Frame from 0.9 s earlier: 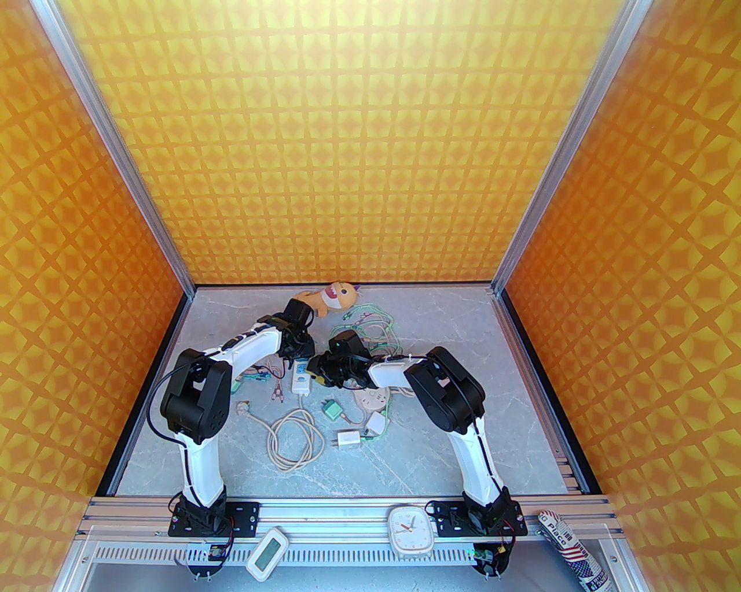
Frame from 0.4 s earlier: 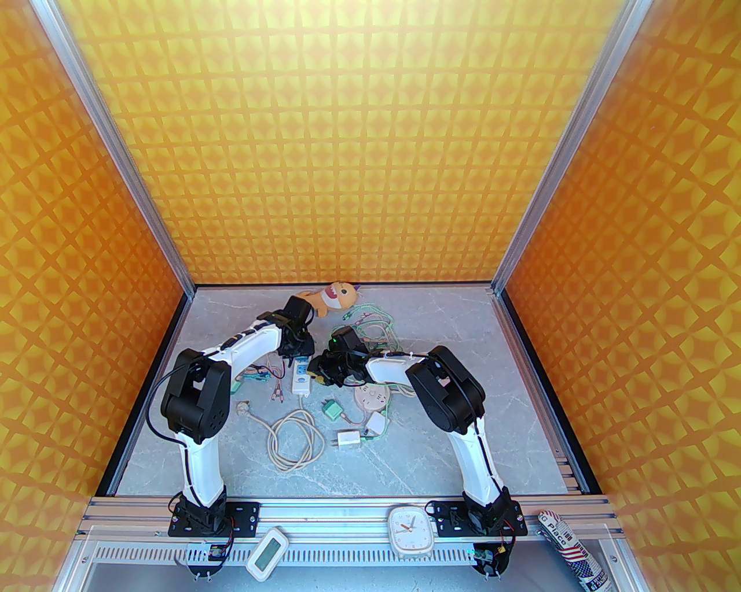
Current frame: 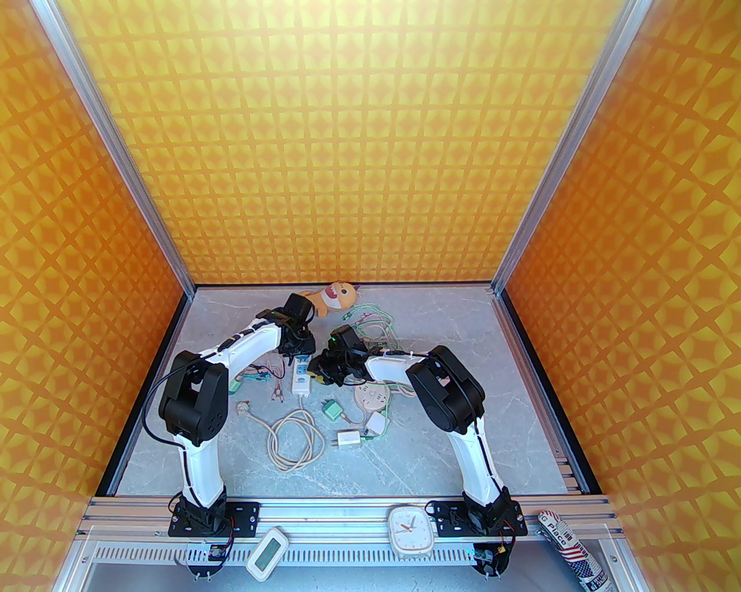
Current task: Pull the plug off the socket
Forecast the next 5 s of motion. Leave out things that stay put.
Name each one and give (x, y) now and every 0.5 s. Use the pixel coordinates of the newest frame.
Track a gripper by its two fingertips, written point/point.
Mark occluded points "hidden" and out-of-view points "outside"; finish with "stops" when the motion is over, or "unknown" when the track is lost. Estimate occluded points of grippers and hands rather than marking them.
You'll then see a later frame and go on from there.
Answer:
teal plug with white cable: (303, 352) (271, 337) (225, 342) (210, 356) (207, 364) (208, 362) hidden hidden hidden hidden hidden
left gripper: (296, 353)/(311, 350) (264, 339)/(279, 335) (218, 346)/(233, 339) (203, 359)/(219, 351) (207, 359)/(225, 352) (225, 340)/(250, 335) (275, 348)/(297, 345) (293, 351)/(315, 349) (298, 343)/(315, 341) stops
right gripper: (309, 365)/(311, 376) (309, 365)/(311, 376) (309, 365)/(310, 376) (309, 365)/(310, 376) (309, 365)/(311, 376) (309, 365)/(311, 376) (313, 367)/(316, 378) (315, 368)/(318, 378) (315, 368)/(318, 378) (307, 358)/(310, 369) (307, 350)/(311, 362)

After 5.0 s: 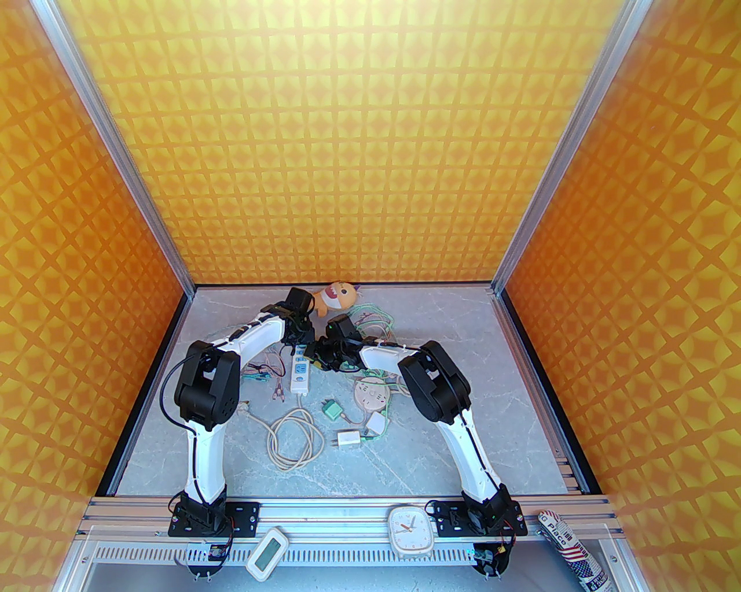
teal plug with black cable: hidden (304, 338) (293, 332) (284, 325) hidden hidden (278, 311) stops
left gripper: (296, 343)/(311, 341) (297, 338)/(312, 335) (286, 332)/(301, 328) (277, 325)/(292, 320) (270, 321)/(292, 315) (261, 316)/(288, 310) (246, 312)/(275, 309) (210, 352)/(241, 349) (202, 366)/(236, 363) (208, 362)/(244, 358) (212, 363)/(248, 361)
right gripper: (307, 350)/(311, 362) (307, 350)/(310, 362) (310, 345)/(312, 358) (316, 333)/(314, 348) (330, 333)/(327, 350) (351, 337)/(358, 350) (374, 340)/(401, 345) (414, 361)/(467, 360) (432, 371)/(480, 370) (432, 352)/(479, 353) (432, 370)/(477, 371)

